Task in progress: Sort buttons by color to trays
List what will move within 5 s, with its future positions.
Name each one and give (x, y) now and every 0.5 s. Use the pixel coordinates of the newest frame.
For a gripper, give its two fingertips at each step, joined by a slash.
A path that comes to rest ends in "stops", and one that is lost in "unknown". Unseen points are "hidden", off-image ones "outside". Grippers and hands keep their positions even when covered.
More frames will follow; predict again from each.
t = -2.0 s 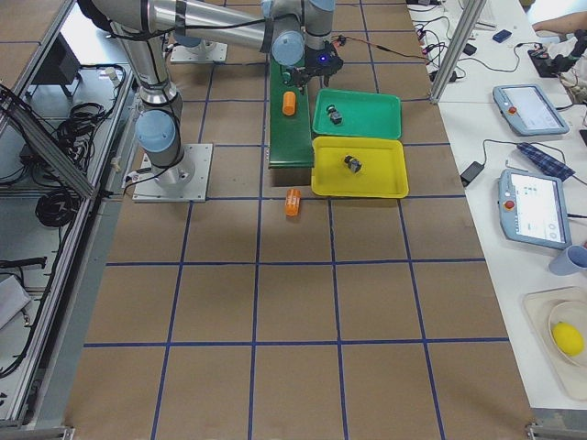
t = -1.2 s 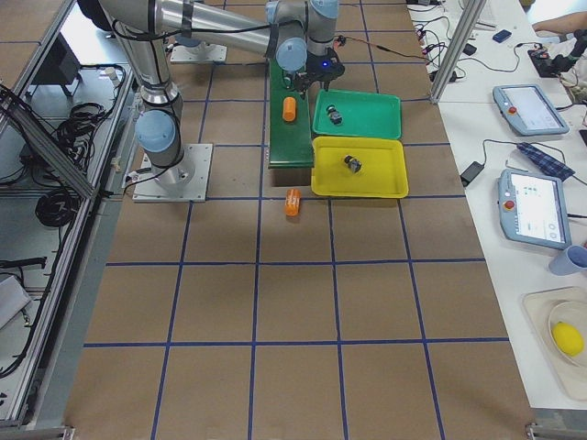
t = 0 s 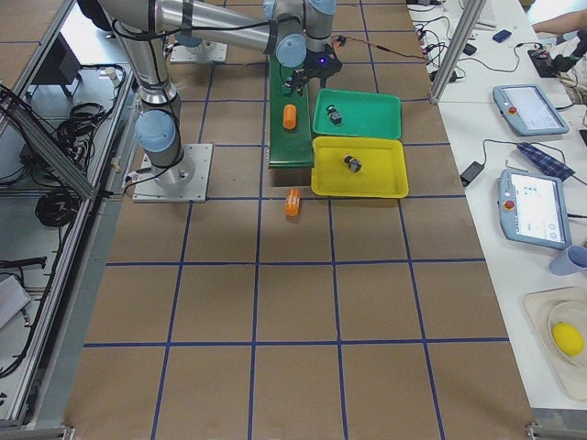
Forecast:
orange cylinder: (290, 116) (290, 120) (290, 124) (290, 128) (290, 132) (290, 135) (290, 139) (291, 143) (291, 147) (291, 151) (291, 157)
green push button: (287, 87) (287, 90) (287, 93) (287, 97) (287, 100) (287, 103) (287, 107) (287, 110) (292, 111) (303, 113) (320, 121)
robot gripper: (295, 91)/(303, 91) (287, 90)/(295, 90) (281, 90)/(290, 90) (281, 94)/(292, 94) (281, 98)/(292, 98) (282, 101)/(293, 101) (282, 105)/(293, 105) (283, 108)/(293, 108) (287, 109)/(295, 108) (297, 112)/(304, 110) (314, 121)/(320, 118)

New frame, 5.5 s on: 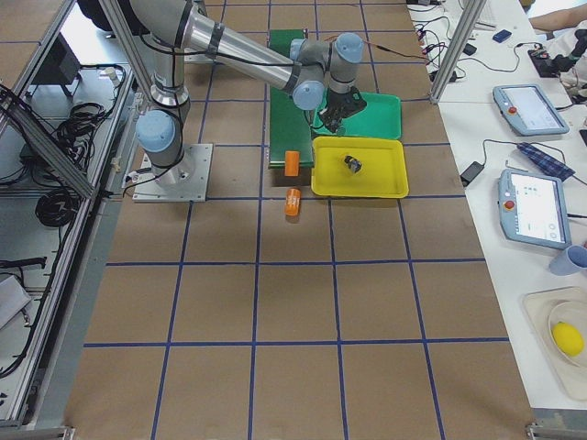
orange cylinder: (292, 163) (282, 179) (275, 190) stops
green push button: (337, 128) (337, 117) (333, 111) (324, 118) stops
yellow push button: hidden hidden (292, 93) (292, 97) (292, 101) (293, 104) (293, 109) (293, 112) (305, 114) (321, 117) (336, 133)
robot gripper: (330, 129)/(337, 126) (330, 118)/(335, 114) (328, 111)/(333, 106) (318, 110)/(326, 106) (304, 104)/(312, 101) (295, 104)/(304, 102) (290, 107)/(300, 106) (289, 112)/(297, 111) (301, 114)/(309, 113) (316, 116)/(323, 114) (331, 130)/(338, 127)

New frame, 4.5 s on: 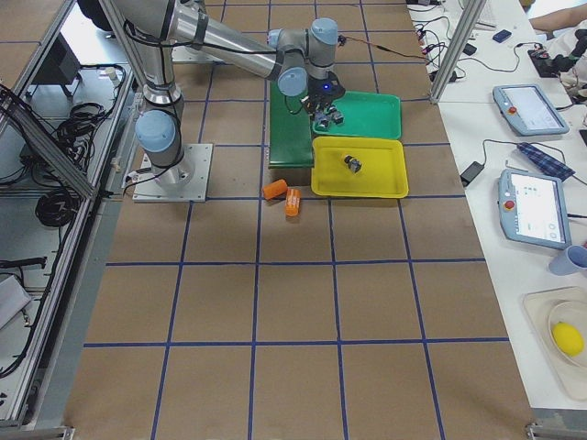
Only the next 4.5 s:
yellow push button: (320, 116) (336, 132) (351, 148) (356, 155) stops
robot gripper: (316, 115)/(323, 114) (330, 130)/(337, 127) (345, 144)/(351, 140) (344, 136)/(350, 132) (335, 118)/(341, 114) (313, 99)/(318, 99) (306, 93)/(311, 93) (298, 87)/(303, 87) (293, 82)/(296, 83) (293, 83)/(296, 84)

